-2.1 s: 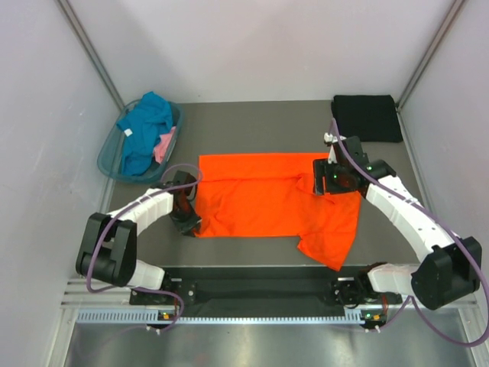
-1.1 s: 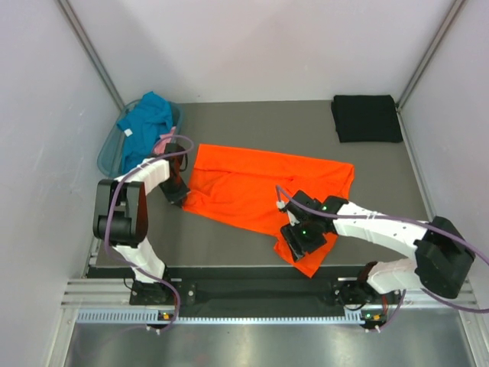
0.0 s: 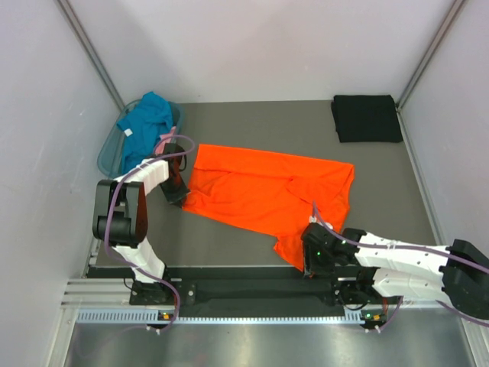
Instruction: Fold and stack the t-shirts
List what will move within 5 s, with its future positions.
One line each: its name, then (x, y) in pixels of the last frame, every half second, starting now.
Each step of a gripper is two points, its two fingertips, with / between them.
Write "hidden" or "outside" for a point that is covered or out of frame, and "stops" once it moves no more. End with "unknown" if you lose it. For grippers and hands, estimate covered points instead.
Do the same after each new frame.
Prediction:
orange t-shirt: (272, 198) (272, 197) (270, 195) (266, 193) (268, 191) (270, 186) (270, 183) (270, 181) stops
robot's left gripper: (182, 206)/(182, 206) (182, 209)/(182, 209) (180, 218)/(180, 218) (178, 223)/(178, 223) (180, 222)/(180, 222) (187, 195)/(187, 195) (191, 181)/(191, 181) (193, 175)/(193, 175) (193, 173)/(193, 173) (188, 170)/(198, 165) (189, 161)/(203, 157)
robot's right gripper: (304, 274)/(315, 274) (310, 266)/(310, 266) (316, 248)/(316, 248) (332, 222)/(332, 222) (339, 211)/(339, 211) (339, 188)/(339, 188) (338, 179)/(338, 179) (337, 173)/(337, 173) (335, 173)/(335, 173) (334, 170)/(335, 170) (335, 163)/(347, 166)

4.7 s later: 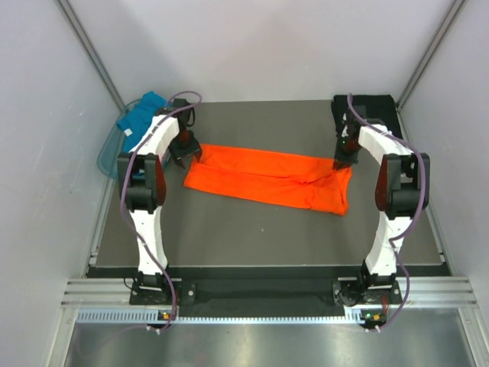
robot's left gripper: (185, 168)/(198, 162) (202, 163)/(211, 161) (208, 175)/(212, 175) (208, 176)/(211, 175) (207, 176)/(211, 175) (204, 169)/(207, 168) (203, 168)/(207, 166) (201, 176)/(205, 174) stops
robot's right gripper: (335, 169)/(337, 169) (337, 161)/(351, 163) (306, 188)/(310, 188) (297, 176)/(304, 176) (295, 165)/(306, 165) (303, 178)/(315, 178) (310, 180)/(323, 181) (321, 196)/(336, 197) (332, 195)/(348, 197) (335, 208)/(346, 210) (341, 210)/(342, 210)

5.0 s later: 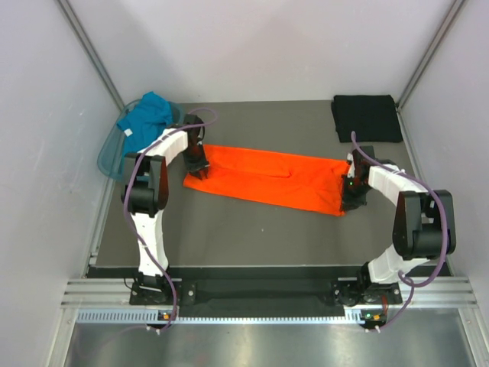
robot's left gripper: (201, 179)/(206, 177) (202, 179)/(206, 177) (198, 172)/(211, 169) (189, 168)/(204, 166) (178, 171)/(193, 168) (175, 181)/(191, 177) (179, 188)/(192, 182) (182, 191)/(194, 186) (185, 190)/(189, 188) (188, 191)/(188, 191) (201, 225)/(201, 225)
robot's right gripper: (343, 210)/(343, 210) (339, 201)/(351, 204) (336, 173)/(351, 180) (340, 171)/(353, 180) (344, 161)/(353, 165) (341, 160)/(346, 162) (342, 159)/(350, 163) (343, 163)/(352, 167) (343, 165)/(347, 168) (337, 159)/(337, 159) (310, 130)/(310, 130)

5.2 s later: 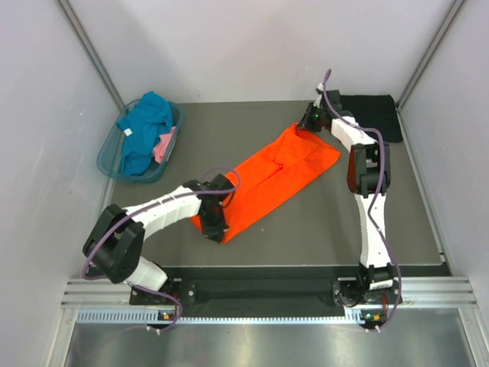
robot's left gripper: (220, 241)/(220, 241) (227, 218)/(244, 215) (189, 199)/(205, 194) (183, 208)/(200, 201) (186, 217)/(197, 212) (197, 225)/(197, 225) (220, 237)/(220, 237) (228, 242)/(237, 237) (224, 209)/(236, 205) (228, 146)/(235, 143) (244, 134)/(250, 130)
robot's right gripper: (296, 128)/(297, 128) (291, 125)/(300, 128) (336, 140)/(347, 149) (332, 154)/(341, 163) (328, 153)/(337, 160) (327, 150)/(328, 150) (302, 123)/(302, 123) (290, 121)/(299, 128) (301, 156)/(317, 162) (297, 200)/(312, 201) (302, 208)/(318, 210)

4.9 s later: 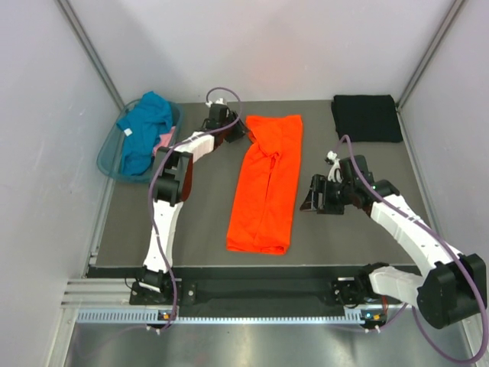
robot's left gripper: (242, 135)/(248, 131) (252, 128)/(252, 128) (244, 124)/(253, 119) (225, 153)/(234, 149) (225, 206)/(233, 202) (223, 220)/(233, 216) (224, 235)/(228, 233) (238, 235)/(239, 235) (231, 249)/(234, 248) (227, 236)/(234, 234) (218, 253)/(229, 249)
robot's right gripper: (302, 208)/(317, 211) (303, 211)/(319, 213) (301, 217)/(316, 220) (283, 234)/(289, 233) (273, 238)/(276, 238) (280, 250)/(283, 250) (282, 241)/(288, 241) (279, 250)/(280, 250) (285, 259)/(286, 259) (262, 243)/(264, 243) (274, 257)/(280, 256)

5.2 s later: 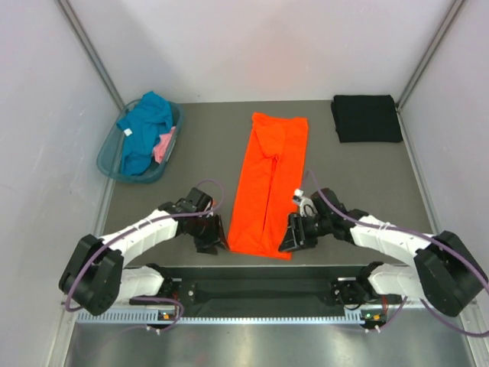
orange t-shirt: (269, 186) (269, 186) (269, 186) (269, 186) (269, 187) (270, 189) (270, 191) (270, 191) (270, 188) (272, 169) (271, 164)
robot's left gripper: (218, 253)/(229, 249) (220, 250)/(229, 247) (224, 245)/(233, 242) (228, 247)/(232, 245) (231, 248)/(231, 248) (233, 250)/(233, 250) (225, 253)/(235, 250) (231, 248)/(235, 247) (239, 235)/(239, 235) (246, 186)/(246, 186) (246, 170)/(246, 170)
robot's right gripper: (279, 249)/(287, 249) (287, 251)/(295, 255) (289, 246)/(296, 250) (287, 247)/(294, 251) (290, 252)/(291, 253) (295, 252)/(295, 252) (294, 249)/(300, 252) (292, 247)/(298, 250) (294, 241)/(294, 241) (300, 196)/(300, 196) (297, 178)/(297, 178)

